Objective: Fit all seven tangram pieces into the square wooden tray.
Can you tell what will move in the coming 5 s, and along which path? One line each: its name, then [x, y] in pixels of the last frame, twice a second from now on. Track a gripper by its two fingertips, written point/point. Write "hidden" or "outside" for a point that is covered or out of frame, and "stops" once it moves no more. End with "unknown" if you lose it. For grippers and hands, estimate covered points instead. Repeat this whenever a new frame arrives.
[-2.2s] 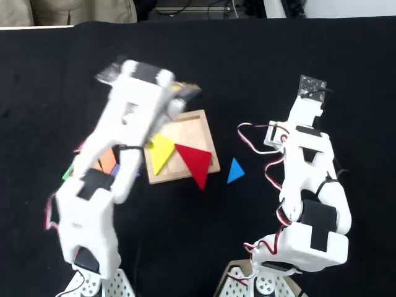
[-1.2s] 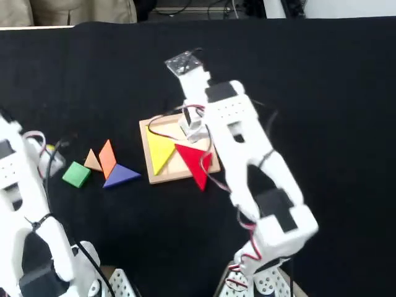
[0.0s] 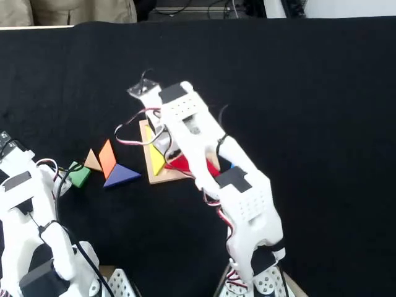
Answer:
red triangle: [192, 163] [193, 163] [193, 162] [193, 161] [192, 158] [192, 158] [192, 158] [187, 159] [181, 163] [178, 165] [178, 165]
left gripper: [64, 187]/[68, 180] [64, 187]/[68, 180] [64, 187]/[68, 180] [64, 187]/[68, 180] [64, 187]/[68, 180] [64, 187]/[68, 180] [64, 187]/[68, 180] [64, 187]/[68, 180] [64, 187]/[68, 180] [63, 188]/[67, 180] [52, 185]/[58, 175]
right gripper: [173, 159]/[179, 155] [191, 154]/[197, 150] [209, 171]/[215, 168] [208, 171]/[213, 168] [206, 162]/[211, 158] [210, 146]/[215, 143] [206, 142]/[212, 139] [204, 148]/[210, 144] [198, 149]/[204, 146] [196, 147]/[202, 144] [194, 138]/[200, 135]

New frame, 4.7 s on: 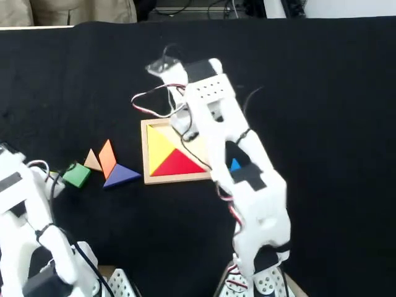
orange parallelogram: [108, 159] [108, 159] [108, 159] [108, 159] [108, 159] hidden hidden hidden hidden [230, 102] [253, 128]
left gripper: [57, 191]/[62, 183] [49, 181]/[55, 170] [28, 203]/[33, 194] [38, 218]/[43, 210] [43, 222]/[48, 214] stops
right gripper: [190, 140]/[196, 137] [196, 137]/[203, 134] [150, 168]/[159, 159] [103, 161]/[119, 148] [100, 168]/[120, 155] [102, 168]/[118, 156] [104, 167]/[116, 158] [145, 144]/[158, 136] [185, 121]/[200, 114] [226, 109]/[241, 104] [247, 132]/[262, 128]

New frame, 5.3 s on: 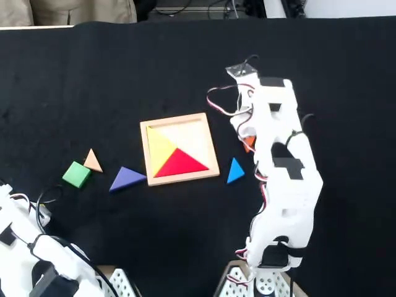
orange parallelogram: [249, 134] [250, 134] [246, 130] [250, 131] [253, 129] [251, 133] [231, 130] [213, 131] [201, 143] [195, 148] [196, 150]
right gripper: [243, 136]/[258, 132] [243, 135]/[258, 131] [236, 132]/[256, 126] [236, 133]/[260, 124] [239, 128]/[262, 120] [239, 134]/[257, 128] [221, 129]/[238, 125] [203, 128]/[220, 125] [189, 138]/[207, 135] [183, 143]/[200, 139] [182, 145]/[199, 140]

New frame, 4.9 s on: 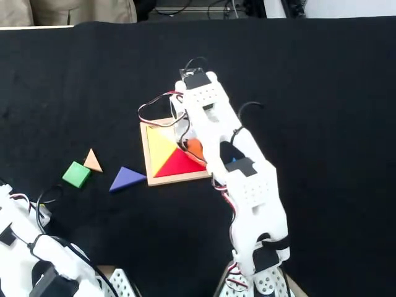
right gripper: [183, 146]/[200, 140] [180, 141]/[195, 137] [178, 137]/[189, 133] [179, 146]/[187, 143] [183, 144]/[191, 141] [185, 139]/[193, 136] [186, 133]/[194, 130] [187, 126]/[194, 124] [183, 130]/[190, 127] [186, 124]/[193, 121] [191, 101]/[198, 99]

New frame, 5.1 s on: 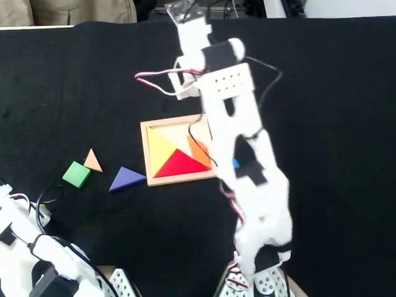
purple triangle: [126, 178] [126, 178] [126, 178] hidden hidden hidden hidden hidden [203, 125] [201, 127] [196, 132]
left gripper: [43, 222]/[48, 214] [41, 225]/[45, 217] [18, 255]/[22, 246] stops
right gripper: [192, 97]/[199, 94] [173, 152]/[181, 145] [134, 192]/[139, 173] [129, 191]/[134, 172] [125, 189]/[130, 171] [125, 180]/[129, 163] [153, 143]/[161, 128] [191, 125]/[201, 113] [197, 130]/[208, 118] [194, 133]/[205, 120] [188, 137]/[200, 124]

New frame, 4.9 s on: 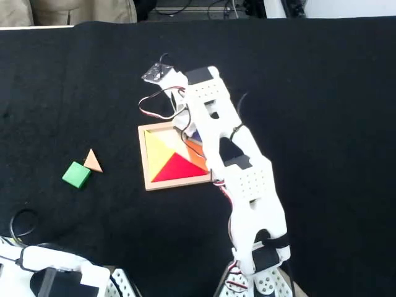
left gripper: [19, 255]/[23, 246] [19, 255]/[23, 246] [19, 255]/[23, 246] [19, 255]/[23, 246] [19, 255]/[23, 246] [20, 252]/[24, 242] [41, 224]/[51, 212] [120, 168]/[143, 154] [158, 171]/[179, 161] [196, 174]/[215, 168] [226, 176]/[244, 173]
right gripper: [188, 137]/[200, 124] [186, 138]/[199, 124] [180, 141]/[193, 129] [174, 147]/[181, 140] [181, 148]/[188, 143] [185, 147]/[192, 141] [207, 130]/[214, 126] [275, 149]/[283, 147] [293, 156]/[300, 155] [311, 162]/[317, 164] [325, 167]/[331, 170]

